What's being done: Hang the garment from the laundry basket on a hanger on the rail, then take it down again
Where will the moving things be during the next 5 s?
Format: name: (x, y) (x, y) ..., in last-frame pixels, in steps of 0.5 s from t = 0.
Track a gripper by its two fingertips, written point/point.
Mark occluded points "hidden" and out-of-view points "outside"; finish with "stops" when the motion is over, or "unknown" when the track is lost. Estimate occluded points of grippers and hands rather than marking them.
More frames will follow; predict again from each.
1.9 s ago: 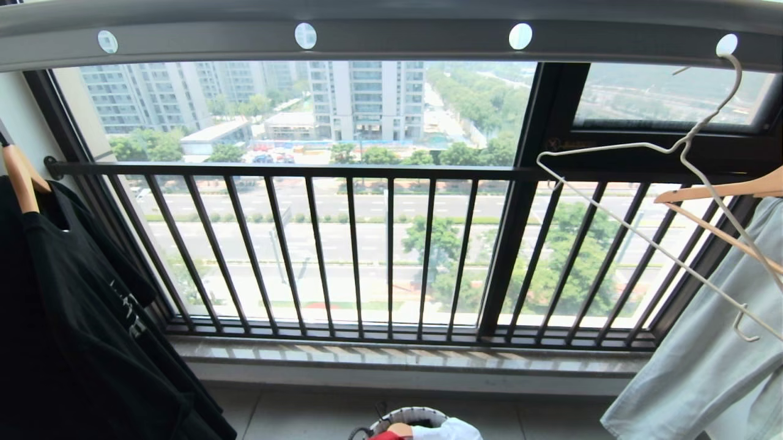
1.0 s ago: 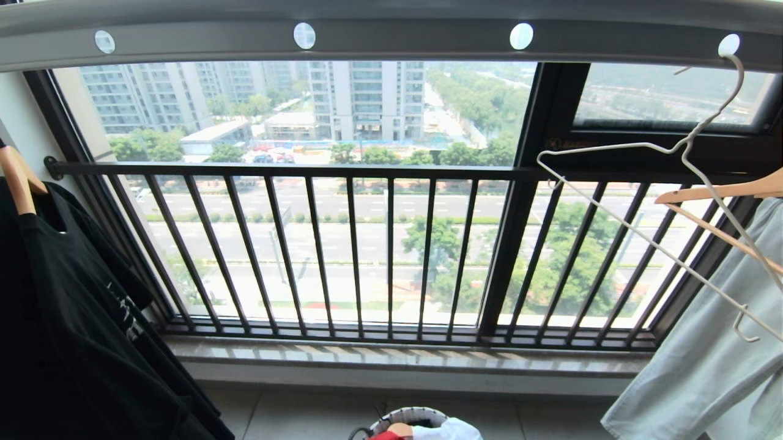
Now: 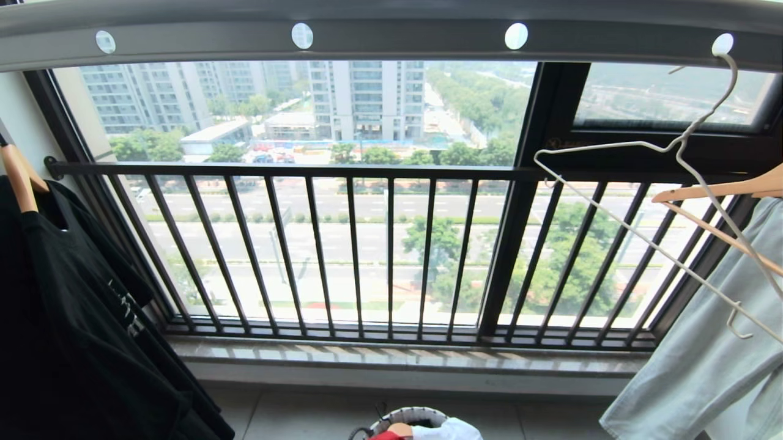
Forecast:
white wire hanger: (674, 203) (680, 205) (686, 207) (691, 209) (680, 205) (686, 207) (685, 207) (684, 207) (684, 206) (677, 204) (674, 203)
robot's right gripper: outside outside outside outside outside outside (737, 289)/outside (711, 303)/(774, 271) (689, 293)/(755, 268) (672, 277)/(738, 265) (678, 278)/(729, 268)

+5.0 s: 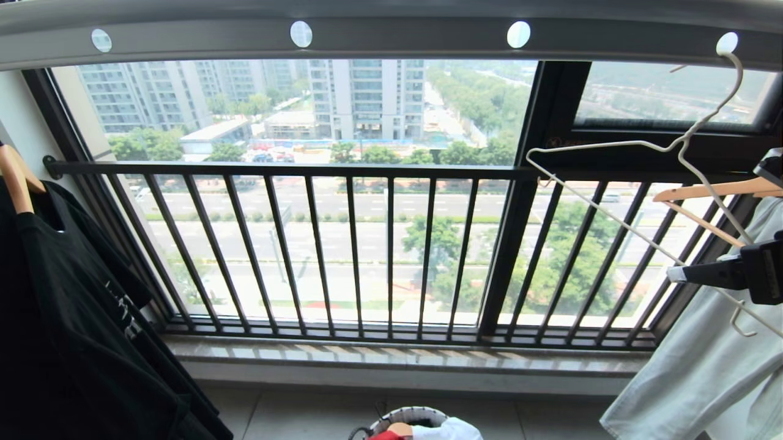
white wire hanger: (674, 203) (701, 199) (715, 198) (726, 198) (747, 201) (773, 193) (768, 236) (714, 293) (635, 325) (567, 321) (566, 322)
robot's right gripper: (678, 278)/(729, 268) (701, 273)/(712, 271) (707, 273)/(717, 271) (717, 271)/(727, 268) (746, 281)/(756, 277) (771, 284)/(780, 280) outside (758, 419)/(759, 409) outside (597, 435)/(594, 422) (589, 435)/(586, 423)

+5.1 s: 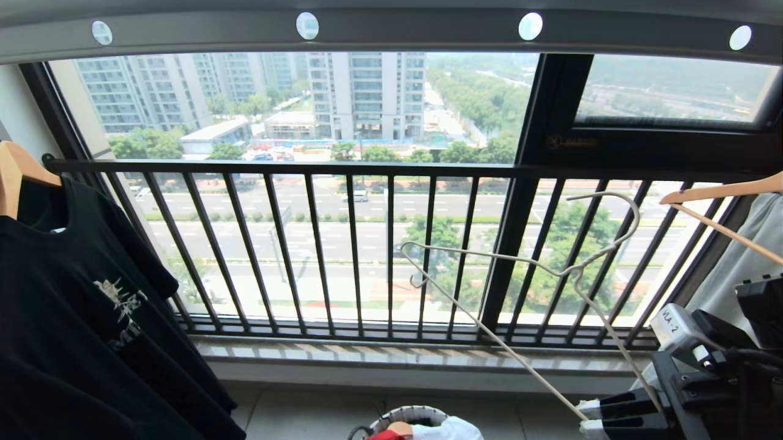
white wire hanger: (566, 323) (568, 314) (569, 313) (571, 312) (573, 310) (574, 309) (574, 309) (574, 309) (574, 308) (575, 305) (580, 301)
red shirt: (384, 439) (384, 437) (384, 436) (384, 435) (384, 433) (384, 430) (383, 423) (383, 414) (381, 406) stops
robot's right gripper: (589, 434)/(586, 422) (586, 422)/(584, 410) (588, 421)/(587, 410) (591, 421)/(588, 409) (592, 421)/(590, 409) (593, 420)/(590, 408) (592, 420)/(590, 408) (592, 420)/(590, 408) (592, 419)/(590, 407) (592, 412)/(590, 401) (593, 405)/(592, 394)

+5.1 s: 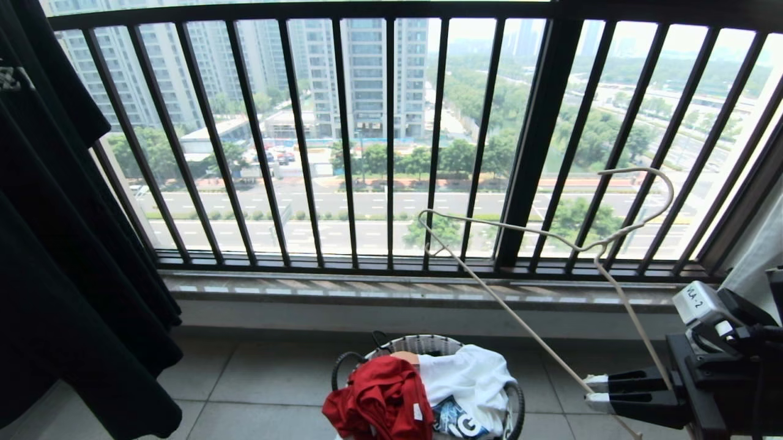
white wire hanger: (581, 299) (584, 294) (579, 293) (575, 287) (577, 284) (577, 281) (577, 278) stops
robot's left gripper: outside outside outside outside (29, 366)/(32, 366) (247, 291)/(249, 292) (324, 330)/(326, 330) (342, 362)/(344, 363) (347, 365)/(349, 366) (347, 362)/(349, 363) (347, 352)/(349, 353)
robot's right gripper: (594, 405)/(593, 394) (595, 399)/(594, 388) (591, 395)/(590, 385) (584, 386)/(583, 376) (585, 381)/(584, 371) (586, 372)/(586, 363) (584, 371)/(584, 362) (582, 368)/(582, 359) stops

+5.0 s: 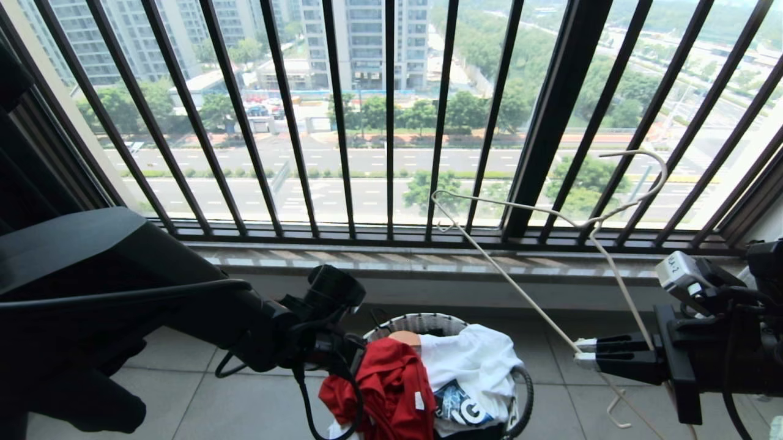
white wire hanger: (579, 274) (580, 273) (581, 269) (584, 260) (587, 250) (589, 242) (585, 242) stops
robot's left gripper: (347, 352)/(349, 353) (348, 347)/(349, 348) (348, 335)/(350, 336) (350, 337)/(351, 338) (337, 344)/(364, 360) (324, 359)/(366, 388) (322, 341)/(368, 369) (327, 327)/(378, 353) (334, 320)/(387, 347) (331, 343)/(381, 374) (313, 370)/(361, 409)
robot's right gripper: (582, 363)/(582, 355) (583, 362)/(583, 354) (585, 358)/(585, 349) (586, 357)/(586, 349) (592, 347)/(592, 338) (586, 333)/(585, 325) (583, 331)/(583, 323) (583, 325)/(583, 317) stops

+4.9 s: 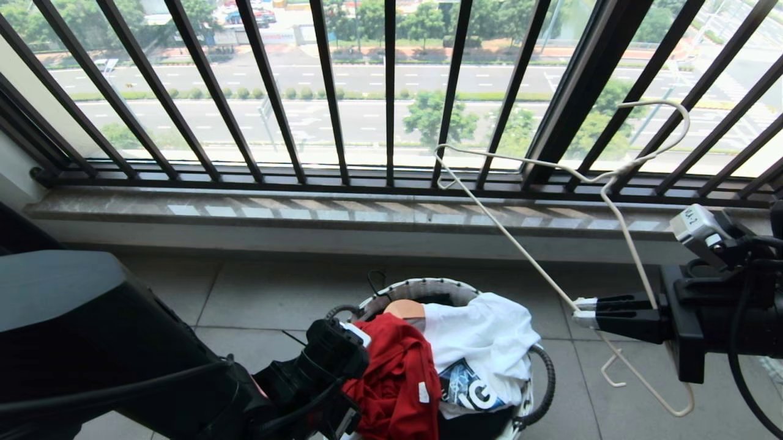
robot's left gripper: (313, 369)/(361, 409) (330, 337)/(379, 373) (337, 332)/(385, 368) (338, 333)/(383, 367) (344, 323)/(389, 354) (347, 304)/(394, 329) (331, 296)/(380, 319) (323, 292)/(372, 313) (330, 301)/(378, 324) (341, 299)/(388, 322) (348, 287)/(395, 308)

